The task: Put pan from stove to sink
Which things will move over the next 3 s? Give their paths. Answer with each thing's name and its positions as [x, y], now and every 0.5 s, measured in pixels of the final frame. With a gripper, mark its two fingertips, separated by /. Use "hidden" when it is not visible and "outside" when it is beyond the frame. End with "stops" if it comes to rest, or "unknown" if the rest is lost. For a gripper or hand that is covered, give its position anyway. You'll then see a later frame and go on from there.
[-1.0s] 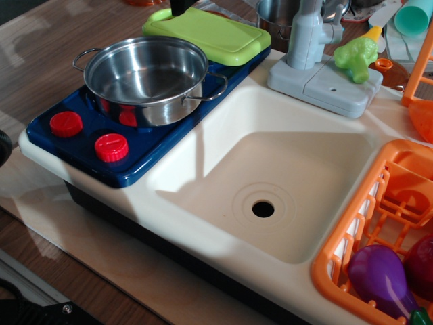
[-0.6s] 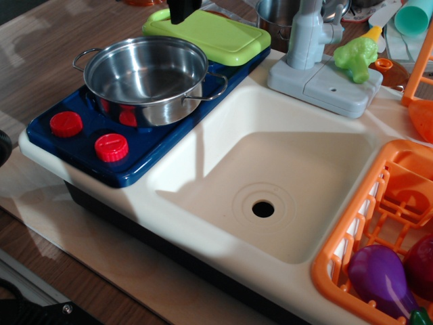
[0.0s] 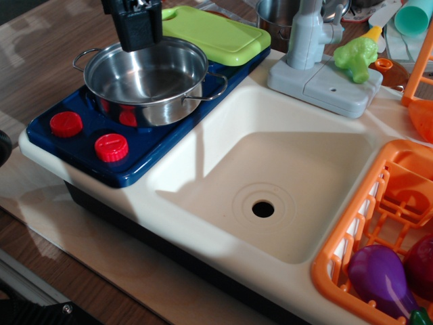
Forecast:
silver pan: [147, 81] [147, 81] [147, 81] [140, 76] [142, 77] [199, 75] [244, 68]
black robot gripper: [139, 49]/[129, 49] [130, 107]/[114, 109] [126, 130]/[110, 118] [133, 127]/[123, 114] [164, 116]/[156, 104] [233, 118]/[225, 105] [288, 114]/[278, 100]

